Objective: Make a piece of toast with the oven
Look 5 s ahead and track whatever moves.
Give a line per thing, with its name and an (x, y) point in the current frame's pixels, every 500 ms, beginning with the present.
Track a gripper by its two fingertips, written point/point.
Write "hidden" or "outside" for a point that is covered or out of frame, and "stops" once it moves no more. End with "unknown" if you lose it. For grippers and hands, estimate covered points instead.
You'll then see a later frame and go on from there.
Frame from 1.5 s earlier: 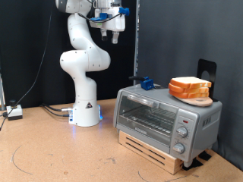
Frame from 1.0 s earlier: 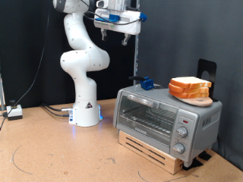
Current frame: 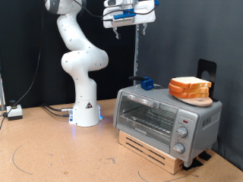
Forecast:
glass toaster oven door with handle: (146, 119) (146, 119) (146, 119) (146, 119) (146, 119) (146, 119) (146, 119) (146, 119) (144, 120) (140, 123) (138, 125)
gripper: (121, 38)/(141, 35) (129, 43)/(146, 38) (133, 53)/(149, 46) (130, 69)/(147, 63) (139, 66)/(153, 56) (134, 78)/(148, 70) (128, 88)/(142, 78) (123, 101)/(137, 91) (116, 106)/(131, 98) (105, 111)/(122, 103) (100, 117)/(118, 109)

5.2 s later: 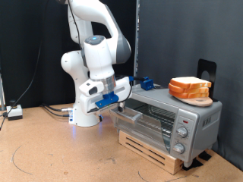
glass toaster oven door with handle: (137, 126) (137, 126) (137, 127) (137, 127) (136, 128) (134, 130) (131, 135) (128, 140) (127, 145) (126, 150) (126, 151)
gripper: (101, 120)/(120, 112) (107, 124)/(125, 115) (107, 123)/(125, 115) (104, 128)/(122, 121) (104, 128)/(123, 120) (101, 128)/(120, 120) (95, 132)/(114, 126) (87, 142)/(108, 137) (86, 153)/(107, 148) (84, 162)/(105, 156) (81, 158)/(103, 152)

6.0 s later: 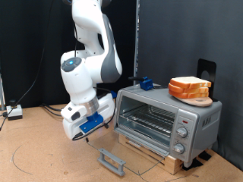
gripper: (87, 140)/(105, 129) (101, 122)/(116, 108) (106, 105)/(121, 91) (127, 94)/(134, 77) (137, 74)/(134, 58) (145, 67)/(137, 54) (152, 55)/(140, 50) (153, 57)/(141, 53) (150, 65)/(140, 61) (148, 71)/(138, 67) (150, 78)/(139, 73)

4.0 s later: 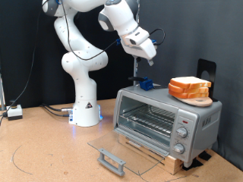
gripper: (150, 65)/(140, 61) (148, 71)/(138, 67) (150, 78)/(139, 73) (151, 82)/(140, 77) (152, 84)/(141, 79) (152, 86)/(141, 81) (150, 86)/(142, 82) (150, 85)/(144, 82) (151, 85)/(144, 83) (155, 87)/(143, 83) (153, 88)/(142, 83)

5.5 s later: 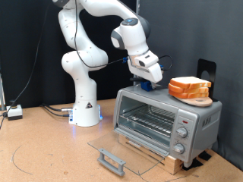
spatula with black handle and blue grip block: (148, 84) (149, 84) (149, 76) (144, 72) (135, 74) (131, 75) (130, 75) (129, 75) (134, 76) (139, 77) (142, 78)
gripper: (153, 87)/(143, 83) (150, 86)/(145, 84) (152, 79)/(147, 77) (152, 72)/(147, 70) (139, 75)/(137, 73) (121, 79)/(120, 76) (125, 74)/(122, 73) (128, 78)/(124, 76) (131, 83)/(128, 81) (139, 79)/(136, 78) (143, 80)/(140, 78)

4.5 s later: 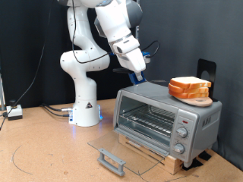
spatula with black handle and blue grip block: (139, 77) (142, 78) (144, 79) (145, 79) (147, 79) (149, 78) (151, 80) (153, 83) (155, 83) stops
slice of bread: (191, 82) (191, 82) (191, 82) (191, 82) (192, 83) (194, 83) (195, 83) (196, 82) (197, 81) stops
gripper: (139, 79)/(136, 78) (143, 80)/(140, 78) (145, 81)/(141, 79) (144, 82)/(140, 80) (146, 81)/(142, 79) (148, 81)/(144, 79) (149, 82)/(145, 80) (151, 86)/(147, 83) (153, 86)/(149, 83) stops

